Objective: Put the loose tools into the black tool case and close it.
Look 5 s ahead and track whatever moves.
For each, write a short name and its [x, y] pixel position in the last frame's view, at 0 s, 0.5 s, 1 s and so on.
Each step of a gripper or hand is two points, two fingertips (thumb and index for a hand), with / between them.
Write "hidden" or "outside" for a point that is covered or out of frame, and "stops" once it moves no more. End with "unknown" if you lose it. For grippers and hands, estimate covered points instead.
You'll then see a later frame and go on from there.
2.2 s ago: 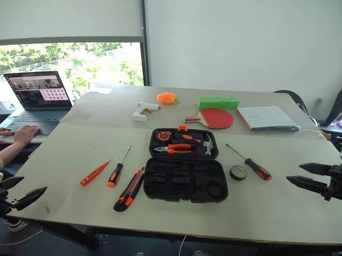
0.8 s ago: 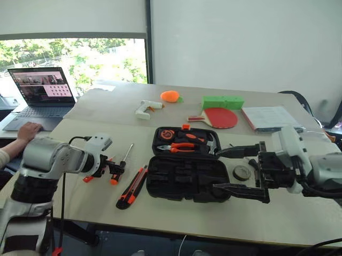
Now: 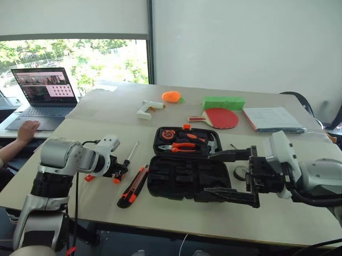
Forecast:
small black and orange screwdriver: [125, 164] [161, 141] [178, 153] [181, 162] stops
left gripper: [125, 167]/[128, 171] [156, 142]/[158, 145] [169, 151]/[169, 154] [172, 157]/[171, 162] [174, 155]/[173, 160] [176, 159]/[175, 161] [181, 157]/[180, 160] [182, 134]/[182, 140] [176, 125]/[175, 141] [176, 119]/[173, 143] [175, 115]/[174, 140]
right gripper: [207, 156]/[204, 189] [216, 153]/[209, 181] [232, 158]/[222, 182] [240, 160]/[226, 182] [237, 159]/[223, 180] [235, 160]/[222, 182] [238, 164]/[224, 185] [279, 171]/[259, 185] [277, 161]/[259, 173] [268, 156]/[255, 167] [267, 162]/[258, 171]

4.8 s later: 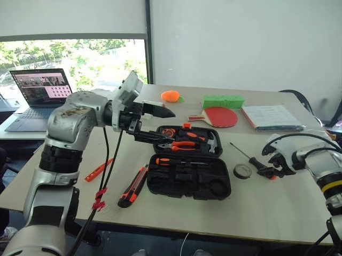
large black and orange screwdriver: [255, 163] [255, 160] [209, 152] [196, 164] [187, 163] [195, 165] [196, 165] [196, 166] [194, 168] stops
left gripper: [176, 116]/[174, 140] [173, 115]/[173, 140] [152, 122]/[152, 145] [151, 124]/[151, 148] [154, 124]/[154, 148] [154, 123]/[155, 148] [154, 123]/[154, 147] [153, 122]/[154, 147] stops
right gripper: [268, 162]/[257, 172] [264, 164]/[259, 169] [220, 153]/[219, 159] [209, 162]/[209, 169] [199, 160]/[198, 167] [208, 162]/[207, 170] [205, 155]/[202, 169] [203, 157]/[201, 163] [196, 164]/[195, 168] stops

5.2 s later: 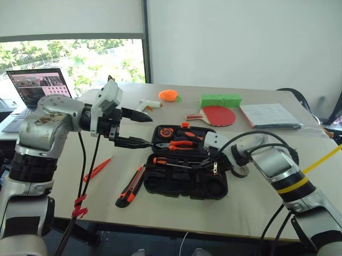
orange voltage tester pen: [98, 170] [97, 170] [96, 171] [96, 170] [97, 170] [97, 169] [97, 169] [97, 168] [124, 156] [166, 152] [172, 170]
left gripper: [153, 120]/[153, 145] [154, 121]/[153, 145] [153, 124]/[153, 148] [109, 146]/[115, 166] [65, 169]/[78, 185] [85, 158]/[96, 171] [91, 161]/[99, 171] [94, 165]/[98, 171] [120, 155]/[122, 160] [159, 151]/[159, 155] [165, 167]/[164, 172]
right gripper: [198, 165]/[198, 168] [195, 165]/[195, 168] [192, 165]/[192, 169] [196, 154]/[195, 169] [201, 143]/[197, 169] [197, 144]/[192, 172] [192, 146]/[186, 176] [190, 147]/[183, 177] [196, 152]/[188, 180] [206, 161]/[198, 186] [208, 162]/[197, 185]

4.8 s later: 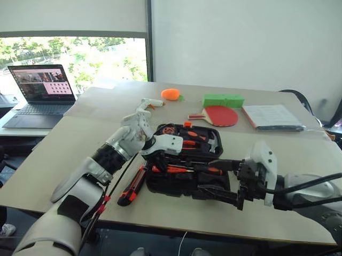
left gripper: [165, 167]/[164, 171] [165, 168]/[164, 172] [163, 166]/[160, 174] [164, 165]/[162, 170] [167, 166]/[165, 169] [169, 167]/[167, 170] [169, 167]/[168, 171] [166, 167]/[164, 171] [148, 153]/[148, 159] [130, 164]/[139, 176] [132, 176]/[139, 186]
right gripper: [208, 164]/[197, 187] [208, 161]/[197, 182] [207, 158]/[195, 179] [206, 158]/[194, 178] [207, 158]/[195, 178] [207, 158]/[195, 178] [206, 158]/[194, 178] [206, 157]/[194, 178] [206, 153]/[195, 173] [200, 152]/[189, 173] [199, 153]/[188, 174]

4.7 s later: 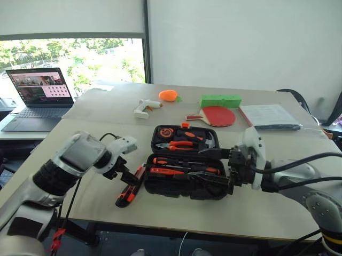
small black and orange screwdriver: [177, 162] [178, 162] [181, 162] [184, 162] [180, 161] stops
large black and orange screwdriver: [193, 169] [194, 169] [197, 170] [201, 171] [197, 169] stops
orange voltage tester pen: [169, 171] [170, 172] [173, 172] [176, 172] [172, 172] stops
black and orange utility knife: [131, 186] [131, 185] [147, 170] [172, 146] [178, 165] [178, 175] [177, 186] stops
roll of black tape: [240, 170] [241, 171] [244, 172] [248, 173] [244, 171] stops
black tool case: [186, 163] [187, 164] [190, 164] [194, 164] [190, 164] stops
left gripper: [130, 171]/[140, 183] [133, 179]/[139, 187] [146, 169]/[149, 176] [165, 147]/[166, 155] [172, 161]/[172, 169] [172, 169]/[171, 176] [173, 177]/[171, 183] [176, 178]/[174, 182] [178, 179]/[177, 183] [181, 180]/[179, 183] [184, 152]/[182, 160]
right gripper: [198, 153]/[188, 173] [200, 154]/[189, 175] [201, 159]/[192, 182] [201, 166]/[194, 193] [209, 170]/[201, 196] [217, 173]/[207, 197] [224, 175]/[213, 198] [224, 175]/[213, 199] [223, 175]/[212, 198] [223, 175]/[212, 198] [243, 170]/[231, 191]

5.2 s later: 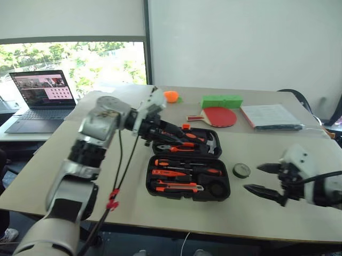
small black and orange screwdriver: [178, 163] [177, 163] [179, 163] [179, 163] [178, 163] [179, 163] [179, 163] [180, 163] [179, 163] [175, 175] [173, 181]
large black and orange screwdriver: [195, 170] [193, 169] [196, 170] [196, 170] [196, 170] [196, 170] [197, 170] [197, 170] [196, 170] [193, 183] [191, 189]
orange voltage tester pen: [170, 173] [169, 172] [172, 173] [172, 172] [172, 172] [172, 172] [172, 172] [172, 173] [172, 172] [166, 186] [164, 193]
black and orange utility knife: [176, 187] [175, 186] [178, 187] [178, 186] [177, 186] [178, 186] [178, 186] [178, 186] [178, 186] [172, 202] [170, 210]
roll of black tape: [241, 171] [239, 169] [243, 171] [242, 164] [227, 176] [219, 184] [219, 188] [219, 188] [218, 188] [216, 204] [215, 212]
black tool case: [188, 165] [186, 164] [189, 164] [189, 164] [189, 164] [189, 164] [189, 164] [190, 164] [189, 164] [185, 177] [183, 183]
left gripper: [186, 134]/[183, 144] [173, 127]/[171, 148] [171, 123]/[169, 148] [171, 126]/[168, 151] [173, 130]/[172, 156] [174, 132]/[173, 157] [174, 130]/[173, 155] [145, 139]/[149, 153] [147, 159]/[147, 164] [143, 178]/[142, 181] [137, 178]/[138, 183]
right gripper: [256, 167]/[243, 186] [262, 163]/[253, 181] [245, 166]/[242, 178] [240, 164]/[237, 171] [226, 176]/[223, 183] [217, 184]/[213, 193] [218, 182]/[215, 203] [239, 165]/[234, 175] [231, 167]/[230, 171] [226, 182]/[226, 185] [229, 187]/[227, 193]
hand on the right: outside outside outside outside outside outside [16, 114]/[24, 113] [18, 111]/[28, 108] [17, 110]/[28, 108] outside outside

